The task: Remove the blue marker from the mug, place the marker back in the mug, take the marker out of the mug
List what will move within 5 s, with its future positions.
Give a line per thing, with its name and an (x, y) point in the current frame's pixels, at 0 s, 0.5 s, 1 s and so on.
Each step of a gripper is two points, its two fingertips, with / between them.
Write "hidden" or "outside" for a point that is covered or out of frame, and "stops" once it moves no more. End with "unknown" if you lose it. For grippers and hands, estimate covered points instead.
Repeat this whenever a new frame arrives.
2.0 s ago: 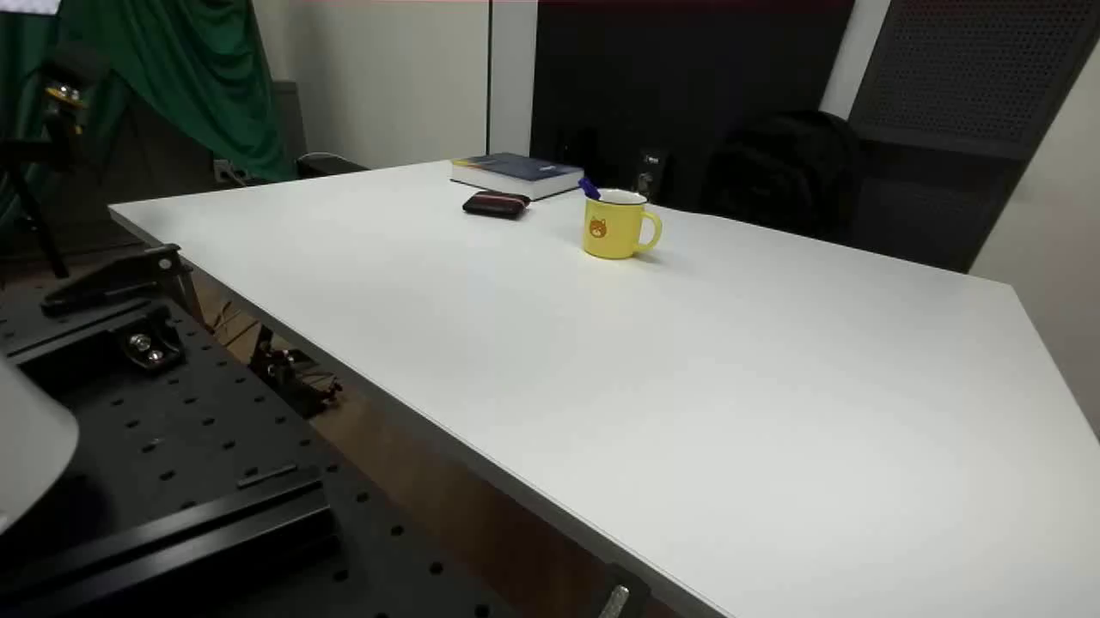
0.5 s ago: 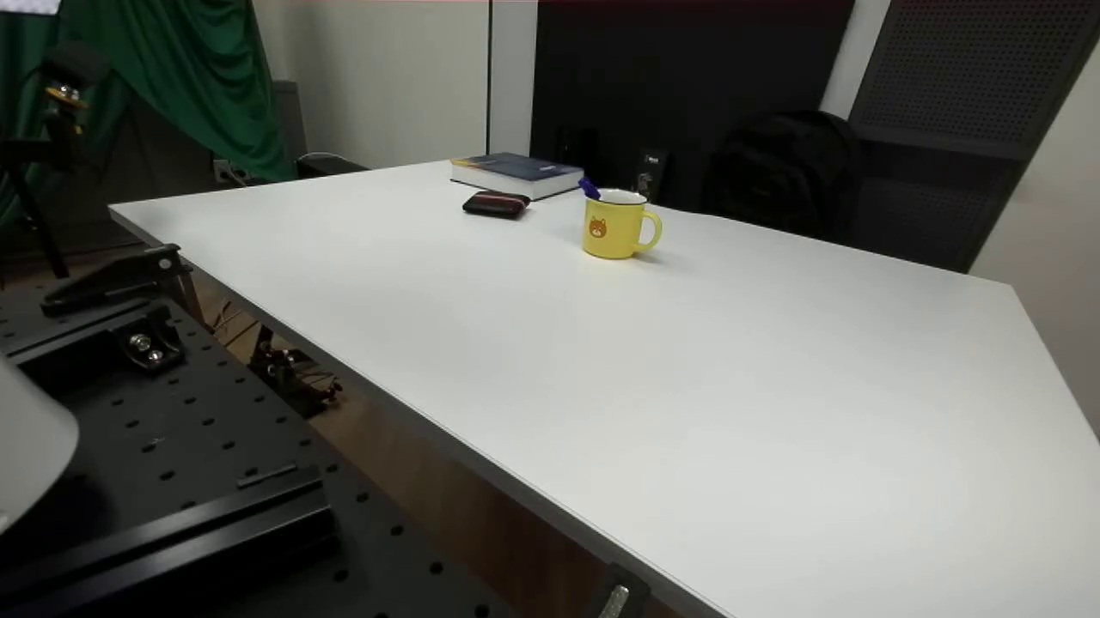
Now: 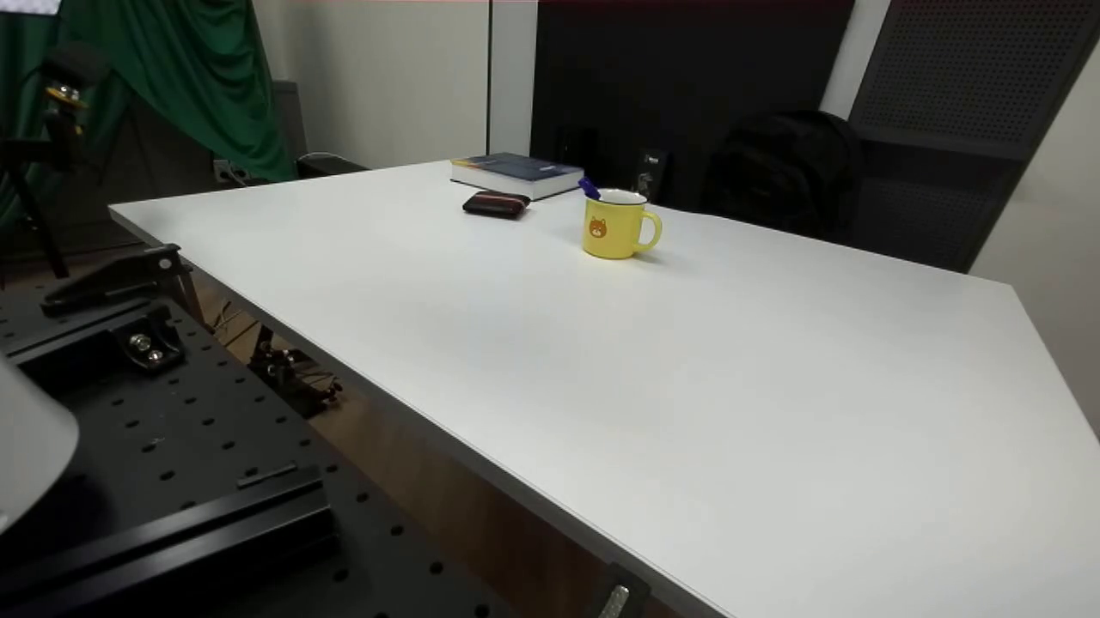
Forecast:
gripper: outside outside outside outside outside outside outside (658, 25)/outside (618, 94)/(546, 67) (608, 136)/(540, 115) (599, 161)/(532, 156)

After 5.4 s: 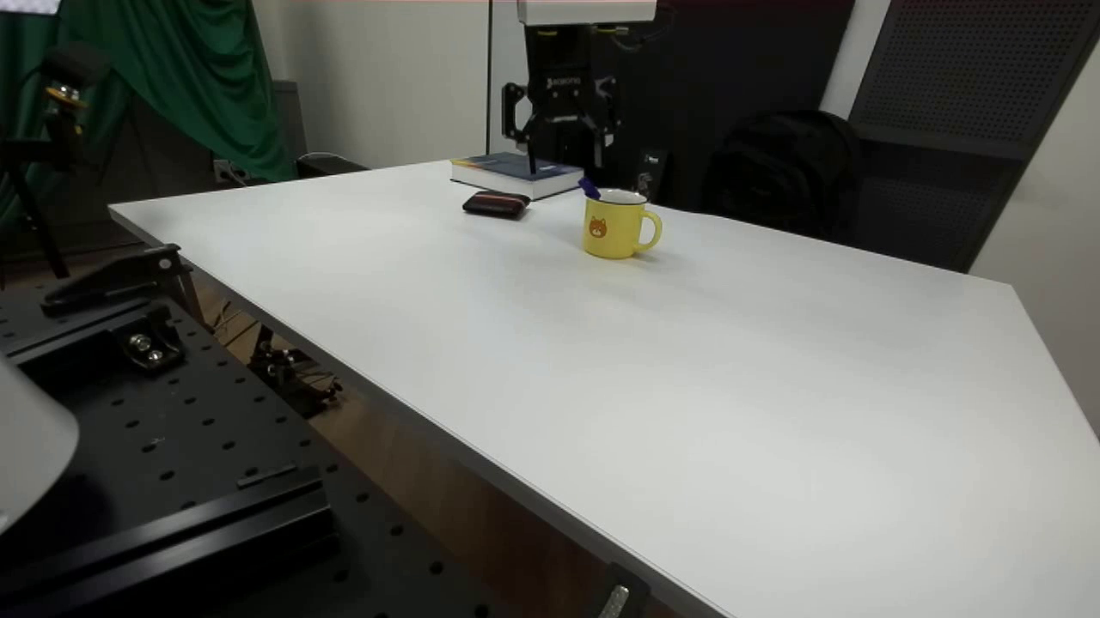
gripper: (598, 165)/(536, 173) (616, 169)/(549, 185) (611, 178)/(541, 193) (611, 178)/(541, 193) (648, 141)/(583, 169) (663, 120)/(605, 156) (650, 134)/(596, 168) (643, 142)/(591, 176) (644, 142)/(593, 177) (648, 134)/(599, 172) (643, 128)/(596, 168)

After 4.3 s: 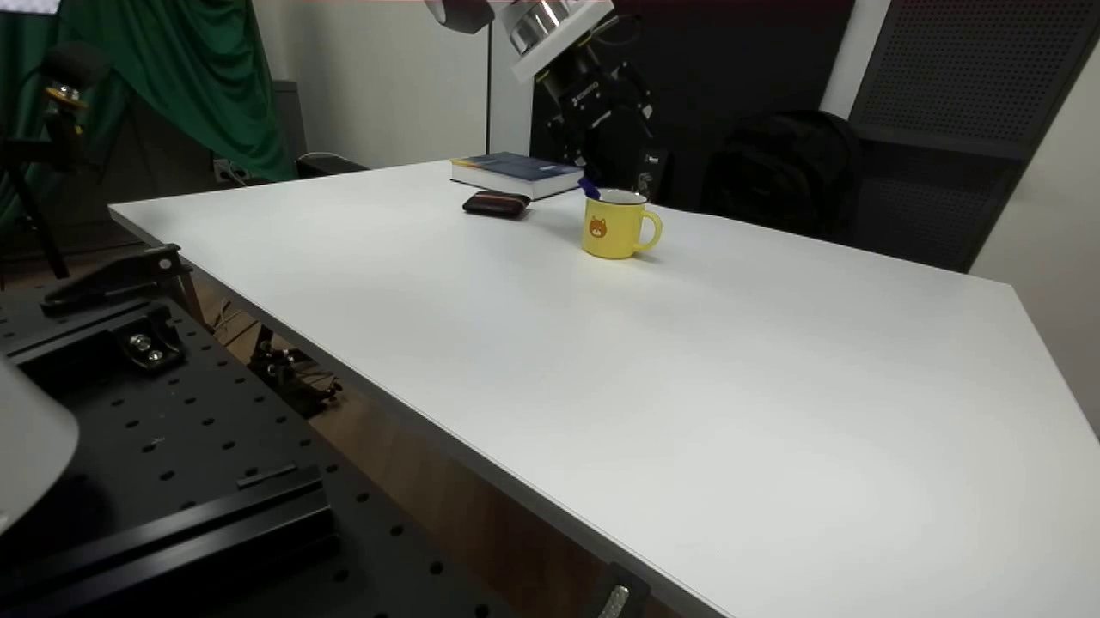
blue-capped white marker: (608, 215) (608, 215) (608, 215) (609, 214) (611, 214) (613, 213) (620, 211) (632, 186) (643, 133) (596, 143) (541, 164)
yellow mug: (619, 225) (619, 225) (619, 225) (619, 225) (622, 225) (624, 225) (631, 225) (639, 226) stops
gripper: (648, 137)/(599, 173) (645, 131)/(597, 170) (633, 128)/(587, 167) (615, 140)/(570, 178) (618, 152)/(573, 189) (615, 167)/(586, 190) (606, 181)/(597, 188) (620, 159)/(610, 166) (635, 99)/(625, 107) (594, 96)/(584, 100) (541, 136)/(531, 137)

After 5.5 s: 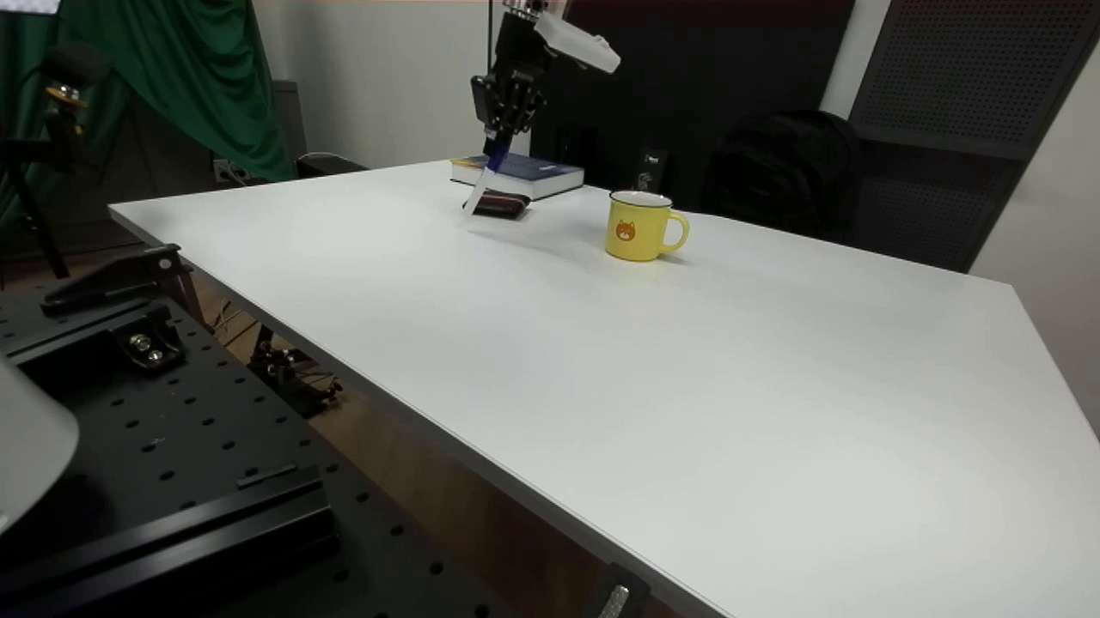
blue-capped white marker: (481, 185) (471, 229) (467, 252) (467, 264) stops
gripper: (499, 157)/(491, 156) (470, 172)/(462, 169) (504, 177)/(478, 171) (534, 176)/(497, 183) (532, 196)/(494, 208) (522, 204)/(488, 220) (501, 211)/(469, 229) (504, 228)/(479, 245) (509, 229)/(485, 246) (506, 240)/(482, 257) (510, 260)/(492, 279)

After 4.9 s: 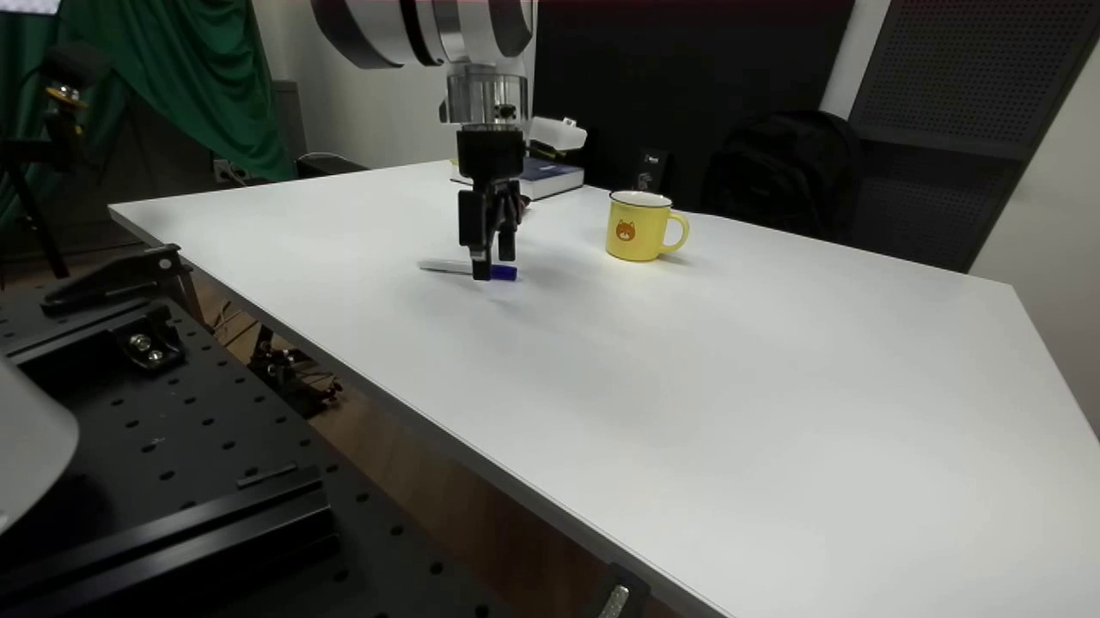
blue-capped white marker: (467, 270) (468, 269) (471, 268) (493, 257) (518, 230) (555, 204) (595, 179) (631, 161) (667, 144) (684, 147) (686, 161)
gripper: (507, 259)/(486, 277) (510, 266)/(500, 282) (517, 273)/(512, 279) (539, 265)/(534, 269) (564, 234)/(559, 236) (592, 194)/(589, 194) (637, 154)/(636, 151) (676, 123)/(675, 121) (709, 94)/(709, 95) (714, 101)/(715, 103) (716, 112)/(717, 115)

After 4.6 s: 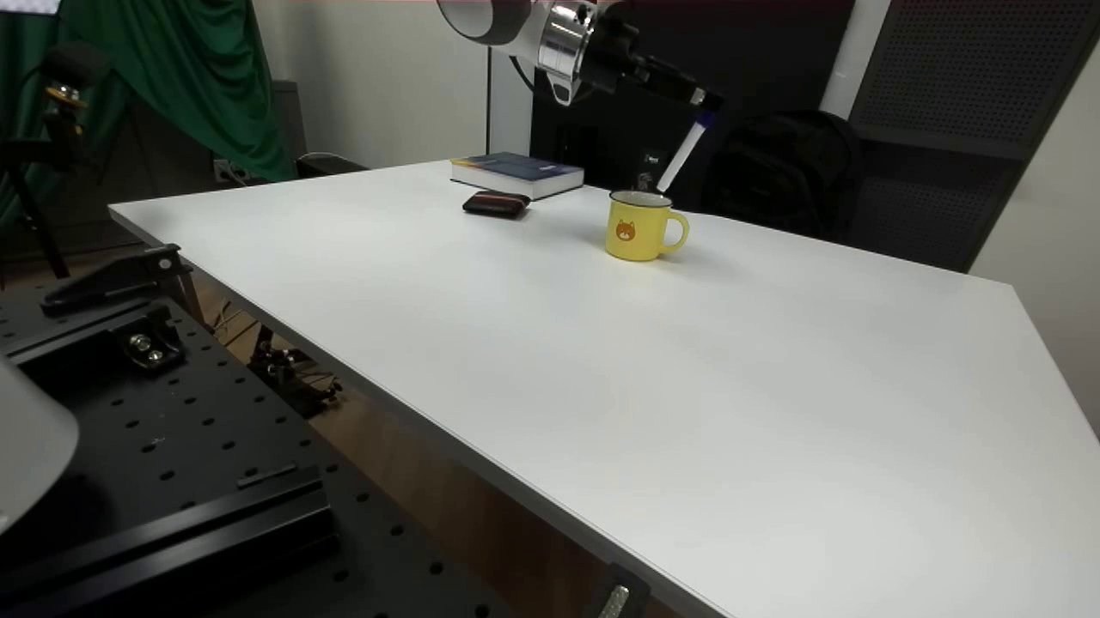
blue-capped white marker: (686, 151) (686, 164) (679, 178) (668, 194) (655, 211) stops
gripper: (715, 104)/(716, 106) (715, 115)/(716, 118) (708, 131)/(709, 135) (705, 137)/(707, 144) (698, 132)/(698, 148) (694, 144)/(689, 164) (691, 175)/(684, 196) (693, 196)/(687, 210) (692, 205)/(689, 210) (687, 199)/(679, 213) (677, 198)/(669, 212)

